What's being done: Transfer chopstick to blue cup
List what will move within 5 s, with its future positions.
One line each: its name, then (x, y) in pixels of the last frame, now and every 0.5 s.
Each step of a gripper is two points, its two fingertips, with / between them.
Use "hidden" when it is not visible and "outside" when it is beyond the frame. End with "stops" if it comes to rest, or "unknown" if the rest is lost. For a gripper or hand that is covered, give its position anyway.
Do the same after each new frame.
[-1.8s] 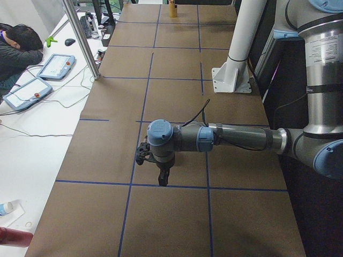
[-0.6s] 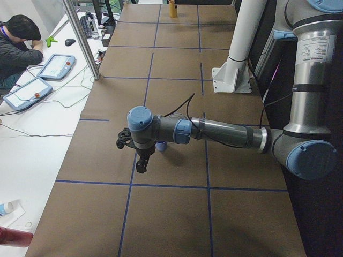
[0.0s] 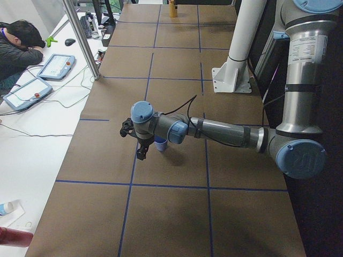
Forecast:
blue cup: (161, 142) (161, 142) (161, 142) (161, 142) (161, 141) (163, 122) (164, 99) (170, 79) (172, 75) stops
robot's left gripper: (143, 159)/(151, 144) (151, 151)/(156, 137) (156, 153)/(160, 139) (160, 153)/(163, 141) (160, 147)/(161, 145) (156, 135)/(156, 134) (163, 103)/(163, 103) (172, 80)/(172, 80) (173, 76)/(173, 76) (174, 78)/(173, 73) (171, 79)/(172, 70)

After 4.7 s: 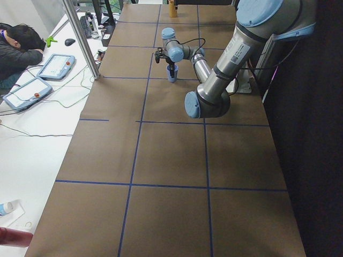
robot's left gripper: (173, 78)/(173, 70) (167, 84)/(170, 74) (151, 113)/(158, 102) (150, 147)/(157, 132) stops
robot's right gripper: (177, 10)/(176, 6) (177, 9)/(176, 5) (177, 9)/(175, 5) (177, 8)/(176, 4) (176, 1)/outside outside outside outside outside outside outside

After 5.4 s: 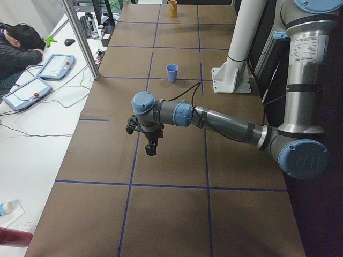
pink chopstick: (168, 2) (162, 7) (164, 26) (166, 38) (167, 48) (167, 56) (168, 61) (170, 65) stops
robot's left gripper: (155, 154)/(161, 138) (159, 164)/(166, 148) (163, 180)/(169, 161) (164, 182)/(169, 163) (164, 181)/(169, 163) (164, 182)/(170, 163) (164, 182)/(170, 163) (164, 182)/(170, 163) (164, 182)/(170, 163) (164, 182)/(170, 163) (165, 188)/(171, 170)
robot's right gripper: outside (156, 6)/(156, 6) (154, 19)/(155, 18) (156, 31)/(157, 30) (159, 40)/(159, 39) (159, 47)/(159, 47) (163, 52)/(163, 52) (164, 55)/(165, 54) (162, 56)/(168, 50) (158, 48)/(163, 42) (154, 35)/(157, 29)

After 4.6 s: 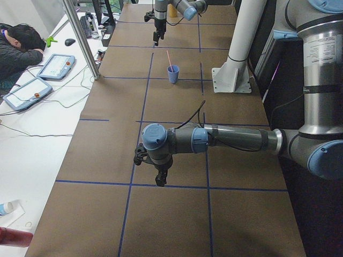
robot's right gripper: (157, 46)/(162, 40) (154, 32)/(157, 26) (157, 18)/(158, 13) (169, 5)/outside (179, 1)/outside (181, 1)/outside stops

